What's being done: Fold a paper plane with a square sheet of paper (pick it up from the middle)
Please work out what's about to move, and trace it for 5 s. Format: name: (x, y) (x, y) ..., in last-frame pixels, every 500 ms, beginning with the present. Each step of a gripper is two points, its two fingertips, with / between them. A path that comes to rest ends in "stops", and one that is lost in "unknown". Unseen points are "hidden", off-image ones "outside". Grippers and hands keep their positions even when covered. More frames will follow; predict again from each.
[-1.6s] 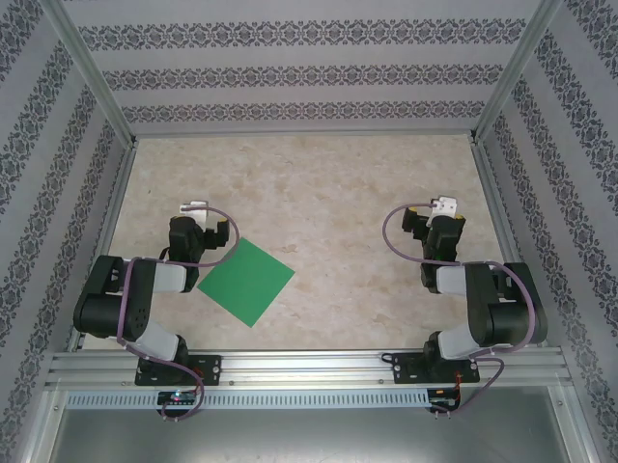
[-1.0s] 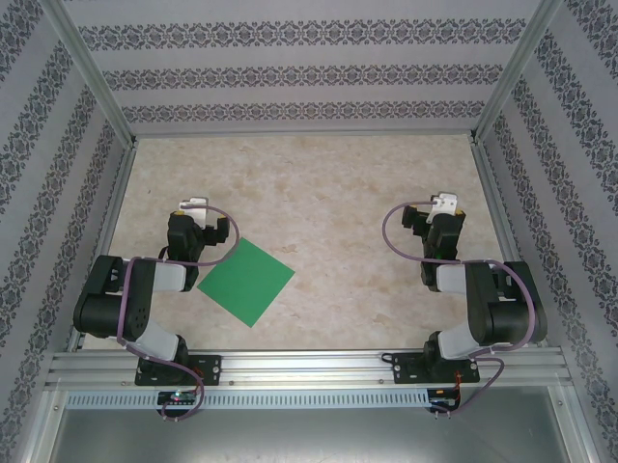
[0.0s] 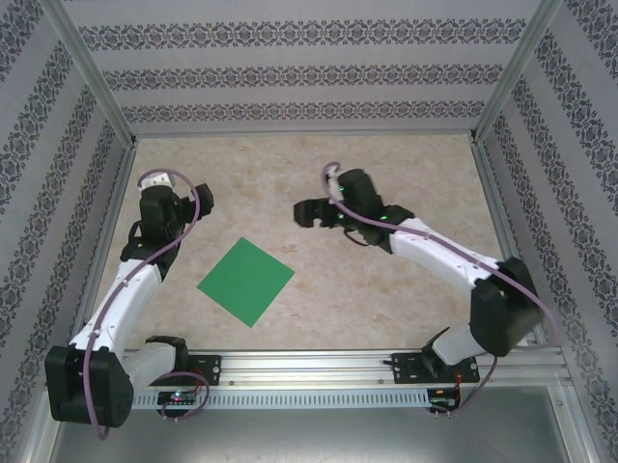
green square paper sheet: (246, 281) (249, 279) (251, 277) (268, 273) (287, 268) (307, 263) (312, 253) stops
robot's left gripper: (168, 202)/(201, 189) (168, 225)/(199, 210) (180, 229)/(210, 216) (208, 231)/(236, 221) (215, 226)/(244, 218) (188, 225)/(221, 213) (205, 232)/(236, 222) (229, 230)/(259, 224) (227, 228)/(258, 222) (220, 225)/(252, 219) (224, 225)/(256, 222)
robot's right gripper: (298, 210)/(326, 208) (234, 273)/(260, 266) (240, 273)/(265, 269) (301, 258)/(325, 264) (273, 276)/(295, 272) (262, 274)/(282, 272) (275, 236)/(296, 240) (307, 232)/(328, 237) (313, 251)/(335, 254) (298, 241)/(331, 240) (298, 250)/(330, 248)

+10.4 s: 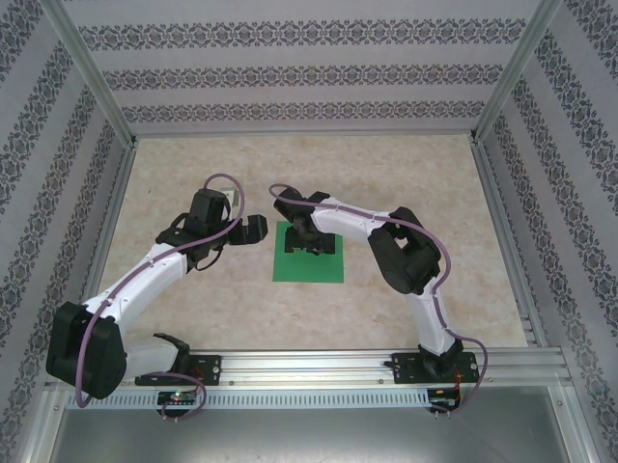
green square paper sheet: (309, 252) (308, 251) (309, 252) (308, 252) (308, 252) (302, 247) (295, 240) (303, 250) (308, 254) (312, 258) (307, 262)
robot's left gripper: (231, 229)/(262, 226) (231, 229)/(262, 226) (231, 229)/(262, 226) (231, 229)/(262, 226) (231, 229)/(262, 226) (231, 229)/(262, 227) (230, 229)/(262, 226) (247, 224)/(278, 223) (263, 229)/(294, 230) stops
robot's right gripper: (296, 251)/(323, 252) (297, 251)/(321, 252) (294, 251)/(323, 251) (292, 258)/(324, 258) (294, 258)/(321, 258) (294, 248)/(310, 249) (286, 234)/(299, 238) (303, 252)/(317, 261) (312, 256)/(330, 264) (313, 263)/(328, 268) (308, 267)/(319, 273)

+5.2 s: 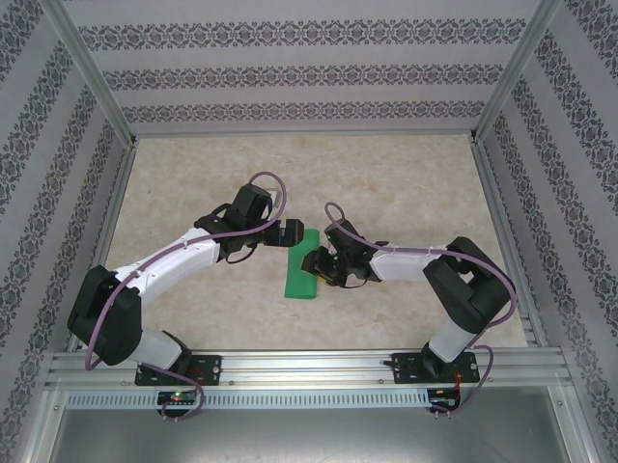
robot's left gripper: (267, 231)/(298, 232) (266, 232)/(297, 233) (265, 231)/(296, 232) (263, 231)/(294, 232) (263, 232)/(287, 232) (267, 239)/(281, 238) (281, 250)/(282, 250) (292, 257)/(292, 257) stops
robot's right gripper: (303, 269)/(314, 276) (307, 267)/(322, 276) (307, 270)/(324, 277) (306, 271)/(325, 277) (307, 272)/(325, 277) (307, 273)/(325, 277) (307, 273)/(325, 277) (306, 273)/(325, 278) (306, 273)/(325, 278) (307, 268)/(330, 273) (302, 253)/(307, 255)

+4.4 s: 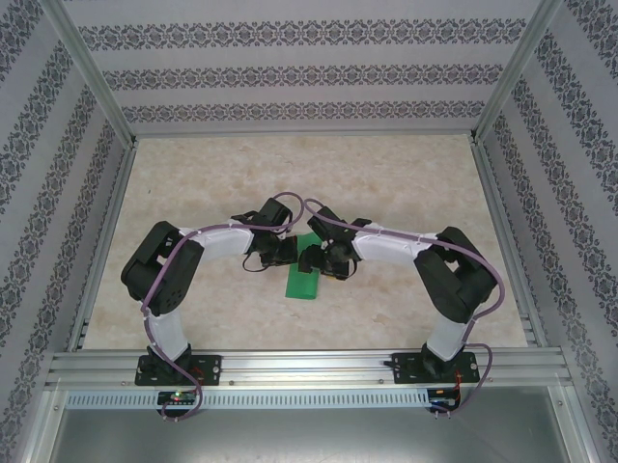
robot's right gripper: (305, 271)/(327, 276) (305, 251)/(310, 253) (307, 264)/(311, 266) (311, 268)/(316, 270) (308, 278)/(313, 281) (306, 278)/(311, 280) (306, 289)/(311, 291) (307, 294)/(311, 296) (309, 263)/(313, 265) (310, 268)/(314, 270) (313, 262)/(317, 264)

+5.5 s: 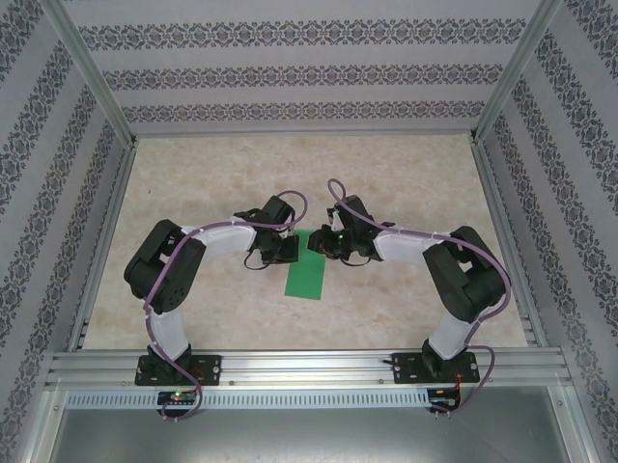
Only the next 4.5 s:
robot's left gripper: (293, 260)/(294, 260) (293, 260)/(294, 260) (293, 261)/(294, 260) (293, 261)/(293, 261) (292, 261)/(293, 261) (292, 261)/(293, 261) (294, 256)/(299, 255) (279, 254)/(288, 253) (281, 258)/(292, 256) (283, 262)/(294, 259)
robot's right gripper: (308, 248)/(312, 250) (313, 250)/(318, 253) (311, 243)/(316, 246) (314, 231)/(319, 234) (315, 233)/(320, 236) (314, 231)/(319, 234) (316, 219)/(325, 224) (316, 256)/(327, 260) (317, 262)/(325, 265) (316, 262)/(323, 265)

